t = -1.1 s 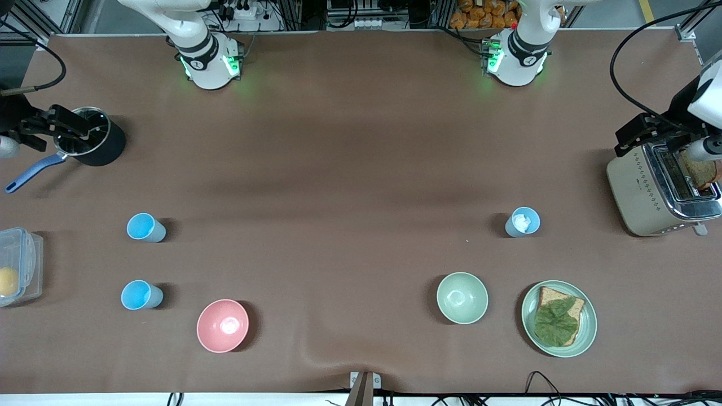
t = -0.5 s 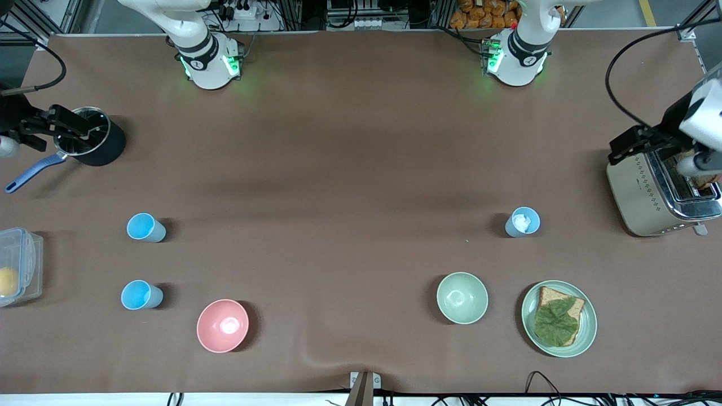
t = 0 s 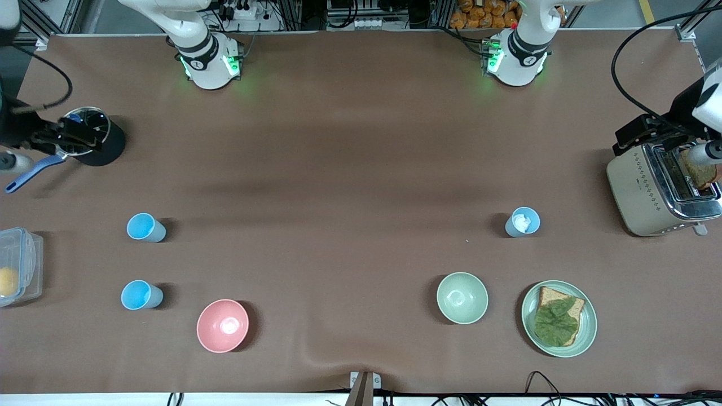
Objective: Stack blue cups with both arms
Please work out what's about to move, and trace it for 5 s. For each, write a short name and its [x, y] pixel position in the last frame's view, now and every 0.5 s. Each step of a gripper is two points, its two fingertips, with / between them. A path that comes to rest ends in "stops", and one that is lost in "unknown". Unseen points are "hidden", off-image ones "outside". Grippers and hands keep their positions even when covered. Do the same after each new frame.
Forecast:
blue cup with white contents: [522, 222] [522, 222] [522, 222] [522, 222] [522, 222] [514, 224] [448, 225] [403, 215] [361, 202] [349, 198] [349, 198]
empty blue cup: [146, 228] [146, 228] [146, 228] [146, 228] [146, 228] [146, 228] [146, 228] [145, 228] [144, 228] [150, 228] [214, 225]
robot's left gripper: [617, 153]/[663, 148] [593, 194]/[632, 189] [552, 215]/[586, 212] [527, 224]/[552, 222] [520, 223]/[540, 222] [524, 225]/[525, 225] [459, 228]/[460, 228] [377, 208]/[378, 208] [354, 199]/[362, 198] [360, 208]/[389, 202] [479, 232]/[516, 222]
robot's right gripper: [57, 151]/[100, 148] [70, 173]/[111, 172] [80, 191]/[118, 191] [72, 222]/[107, 225] [86, 232]/[118, 236] [107, 219]/[137, 223] [114, 220]/[142, 224] [119, 226]/[146, 230] [132, 227]/[137, 228] [135, 230]/[137, 230] [199, 224]/[200, 225]

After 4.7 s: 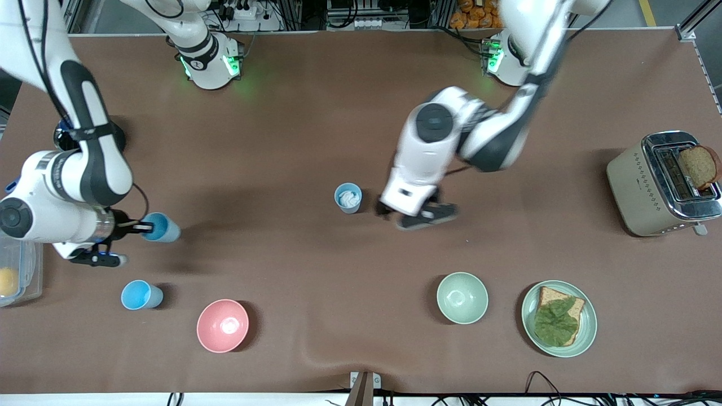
empty blue cup: [160, 228] [240, 223] [298, 212] [342, 202] [341, 199] [349, 192] stops
robot's left gripper: [387, 217]/[420, 208] [519, 232]/[558, 222] [582, 187]/[627, 179] [597, 167]/[641, 159] [609, 151]/[654, 142] [605, 156]/[649, 148] [611, 157]/[656, 151] [611, 152]/[657, 146] [608, 140]/[656, 136] stops
robot's right gripper: [150, 228]/[151, 228] [229, 220]/[230, 221] [309, 198]/[311, 199] [330, 197]/[331, 198] [331, 192]/[332, 193] [339, 184]/[340, 185] [312, 189]/[331, 203] [205, 213]/[236, 226] [168, 181]/[201, 186] [107, 175]/[142, 174] [63, 162]/[104, 156]

